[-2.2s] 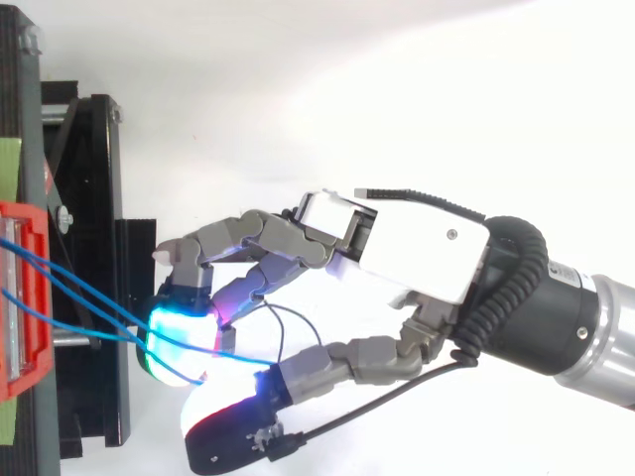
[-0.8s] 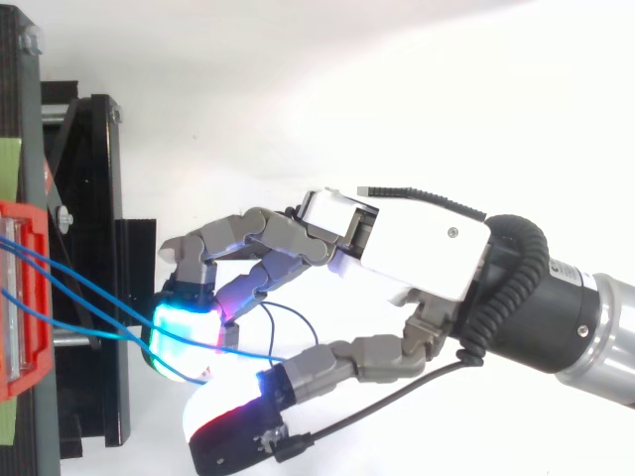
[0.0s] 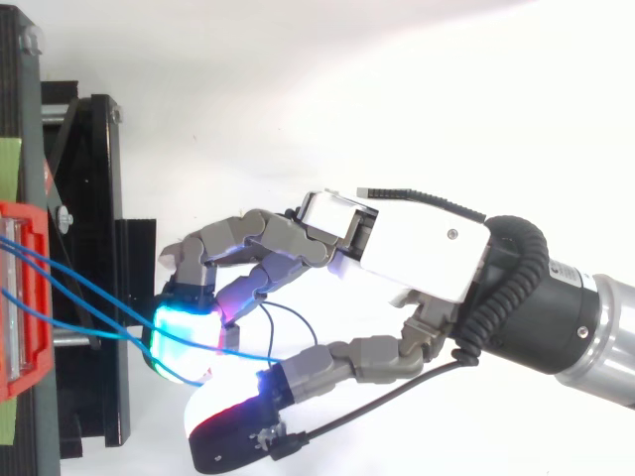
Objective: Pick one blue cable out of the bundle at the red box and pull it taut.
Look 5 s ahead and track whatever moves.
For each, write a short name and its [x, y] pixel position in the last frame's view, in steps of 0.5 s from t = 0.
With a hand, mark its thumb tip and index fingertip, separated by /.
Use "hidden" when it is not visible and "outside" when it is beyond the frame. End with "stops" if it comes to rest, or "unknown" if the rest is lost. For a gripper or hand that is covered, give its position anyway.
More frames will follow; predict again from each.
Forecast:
blue cable: [195, 345] [193, 345] [193, 338] [195, 336] [196, 340] [197, 341] [198, 335] [205, 312] [213, 297] [218, 290] [220, 280]
blue cable: [154, 357] [130, 352] [129, 355] [129, 355] [129, 355] [129, 356] stops
robot hand with glowing fingertips: [188, 432]/[179, 381] [177, 409]/[183, 382] [169, 377]/[184, 381] [168, 377]/[182, 379] [166, 382]/[175, 377] [159, 384]/[167, 376] [157, 381]/[167, 373] [171, 356]/[183, 349] [187, 342]/[198, 333] [199, 339]/[209, 321] [210, 345]/[215, 310]

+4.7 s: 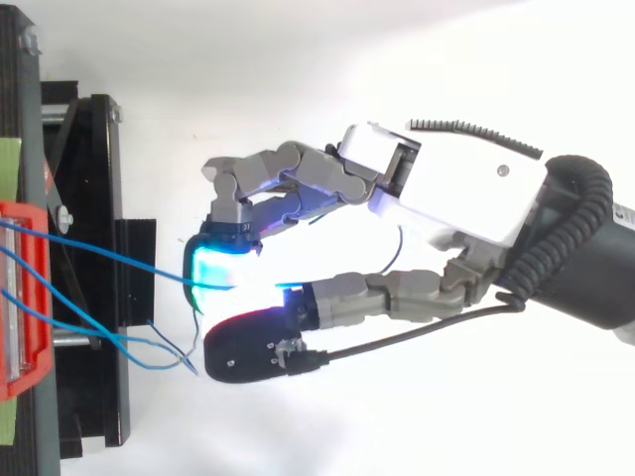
blue cable: [220, 288] [220, 274] [215, 272] [211, 272] [211, 274] [211, 279] [211, 285] [211, 287] [208, 287] [206, 285] [206, 282]
robot hand with glowing fingertips: [202, 339]/[212, 316] [215, 348]/[216, 306] [207, 309]/[206, 297] [199, 282]/[198, 293] [199, 296]/[200, 296] [202, 314]/[205, 301] [206, 333]/[209, 306] [208, 342]/[208, 306] [206, 334]/[203, 305] [202, 324]/[201, 304] [203, 323]/[203, 304]

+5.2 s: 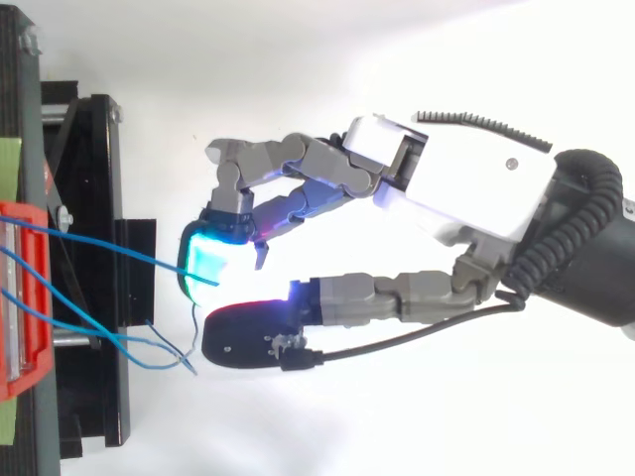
blue cable: [206, 282] [209, 263] [210, 250] [210, 256] stops
robot hand with glowing fingertips: [203, 323]/[204, 304] [219, 312]/[220, 292] [232, 304]/[232, 283] [232, 311]/[232, 289] stops

